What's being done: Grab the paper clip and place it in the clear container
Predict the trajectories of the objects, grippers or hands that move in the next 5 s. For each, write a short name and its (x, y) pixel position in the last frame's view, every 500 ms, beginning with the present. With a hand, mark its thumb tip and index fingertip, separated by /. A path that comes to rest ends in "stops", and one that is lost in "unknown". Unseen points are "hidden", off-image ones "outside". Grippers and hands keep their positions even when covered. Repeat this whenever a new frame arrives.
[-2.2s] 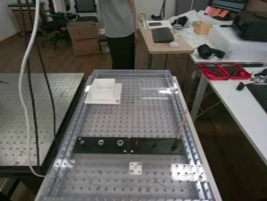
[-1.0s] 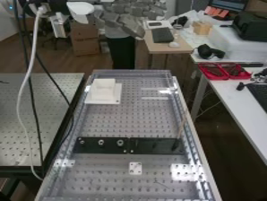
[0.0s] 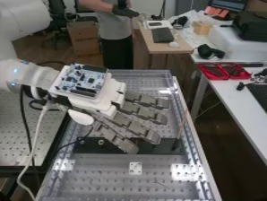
five-fingered robot hand: (144, 104)/(169, 104) (140, 128)/(158, 126) (136, 152)/(147, 148) (138, 158)/(147, 153) (140, 160)/(150, 155) (142, 161)/(153, 155) (144, 161)/(155, 156) stops
human hand in black glove on the left: (133, 11)/(139, 14) (134, 20)/(140, 23) (134, 29)/(140, 31) (136, 32)/(142, 35) (138, 33)/(145, 36) (139, 34)/(146, 38) (140, 35)/(147, 39) (140, 36)/(147, 39) stops

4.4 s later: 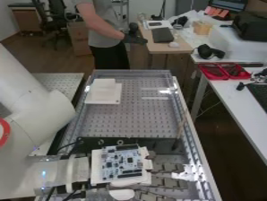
five-fingered robot hand: (144, 159)/(154, 155) (144, 159)/(153, 156) (144, 160)/(152, 157) (144, 160)/(151, 157) (144, 160)/(151, 156) (143, 159)/(151, 155) (143, 159)/(151, 155) (144, 159)/(152, 155) (144, 159)/(152, 155) (144, 159)/(152, 156) (145, 153)/(152, 149)

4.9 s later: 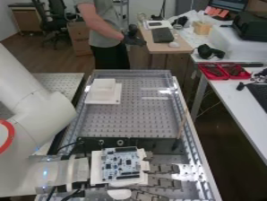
five-fingered robot hand: (144, 159)/(151, 156) (150, 132)/(155, 122) (157, 105)/(160, 89) (163, 78)/(164, 56) (168, 61)/(168, 37) (170, 57)/(171, 40) (172, 53)/(175, 43) (172, 74)/(179, 69) (170, 87)/(177, 82) (171, 86)/(184, 83) (166, 63)/(179, 57)
human hand in black glove on the left: (139, 38)/(146, 42) (139, 28)/(145, 31) (138, 18)/(144, 19) (138, 8)/(144, 7) (139, 3)/(145, 2) (143, 6)/(148, 6) (146, 8)/(152, 10) (146, 16)/(152, 18) (145, 20)/(151, 23) (146, 15)/(152, 17) outside

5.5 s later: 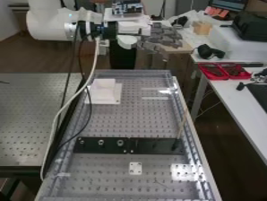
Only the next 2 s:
five-fingered robot hand: (159, 40)/(177, 31) (158, 32)/(179, 20) (156, 28)/(178, 15) stops

